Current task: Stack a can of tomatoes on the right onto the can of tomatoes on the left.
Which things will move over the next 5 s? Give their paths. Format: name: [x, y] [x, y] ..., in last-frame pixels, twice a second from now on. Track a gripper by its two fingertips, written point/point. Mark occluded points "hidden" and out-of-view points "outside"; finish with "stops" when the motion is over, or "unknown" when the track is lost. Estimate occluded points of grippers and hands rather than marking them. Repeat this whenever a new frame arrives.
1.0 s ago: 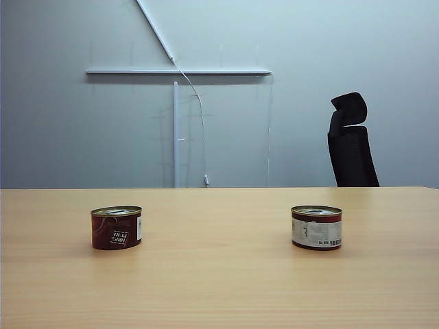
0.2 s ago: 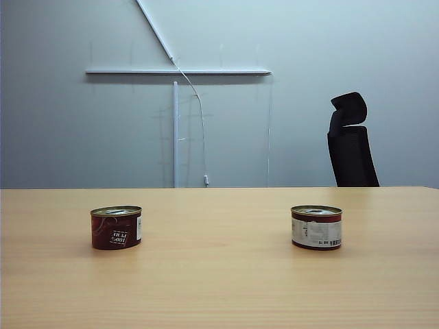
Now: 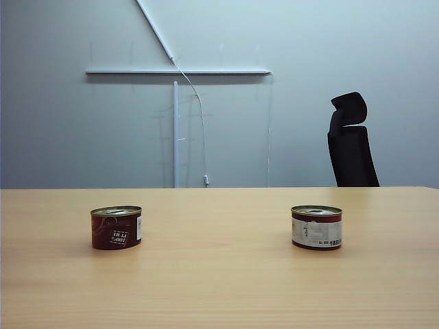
tomato can with white label: [316, 228] [316, 228] [316, 228] [316, 228] [316, 228] [320, 224] [267, 185] [152, 146] [113, 180] [119, 196] [123, 195]
robot's left gripper: outside [28, 187]/[28, 187] [34, 189]/[34, 189] [35, 189]/[35, 189] [35, 189]/[35, 189] [35, 189]/[35, 189] [25, 188]/[25, 188] outside outside stops
robot's right gripper: outside outside [367, 123]/[411, 138] [295, 204]/[343, 206] [292, 228]/[340, 226] [302, 226]/[331, 225] [249, 171]/[276, 175] [129, 141]/[161, 147] [88, 182]/[125, 181] [94, 198]/[130, 193] [92, 196]/[147, 187]

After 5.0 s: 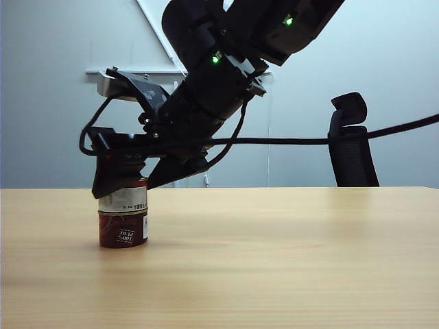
robot's right gripper: [91, 197]/[147, 187] [87, 138]/[145, 141] outside outside outside outside outside outside outside outside outside

